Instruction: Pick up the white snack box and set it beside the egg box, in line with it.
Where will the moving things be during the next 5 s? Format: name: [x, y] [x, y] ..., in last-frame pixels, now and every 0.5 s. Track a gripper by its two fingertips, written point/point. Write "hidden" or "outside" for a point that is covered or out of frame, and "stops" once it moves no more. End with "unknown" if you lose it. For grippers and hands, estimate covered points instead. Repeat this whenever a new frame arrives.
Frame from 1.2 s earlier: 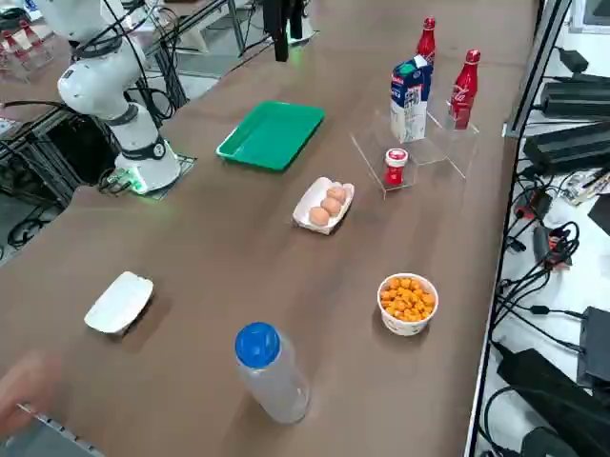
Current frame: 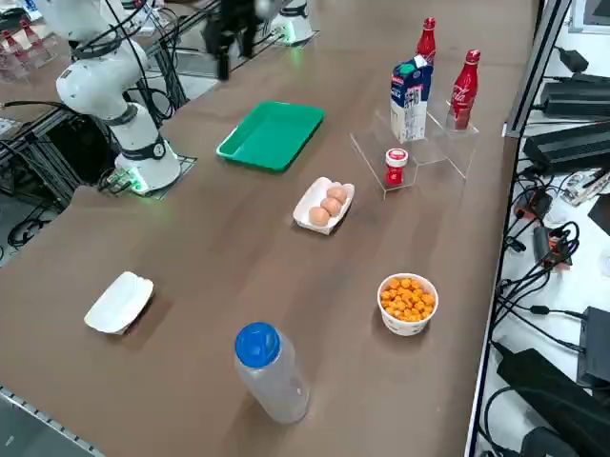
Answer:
white snack box: [119, 304] [119, 304] [119, 304] [119, 304] [119, 304] [118, 306] [126, 298] [138, 286] [150, 274] [216, 259] [280, 249]
gripper: [221, 81]/[247, 59] [140, 149]/[179, 131] [110, 245]/[145, 221] [111, 280]/[142, 255] [115, 298]/[144, 274] [122, 298]/[146, 277] [135, 289]/[136, 289] [134, 287]/[135, 286] [155, 250]/[156, 249] [244, 222]/[244, 221] [290, 230]/[290, 230]

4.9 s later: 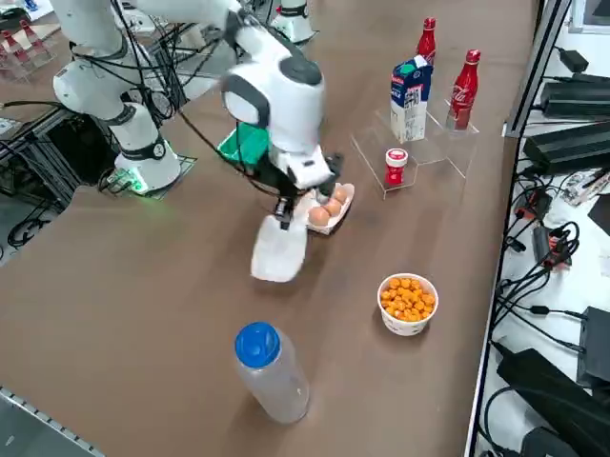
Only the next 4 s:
white snack box: [279, 248] [283, 254] [288, 260] [290, 264] stops
gripper: [285, 225]/[286, 224] [296, 238]/[297, 237] [299, 242]/[299, 241] [297, 244]/[298, 243] [296, 248]/[300, 242] [296, 246]/[311, 223] [298, 160]/[318, 132] [300, 65]/[315, 41] [298, 59]/[312, 37]

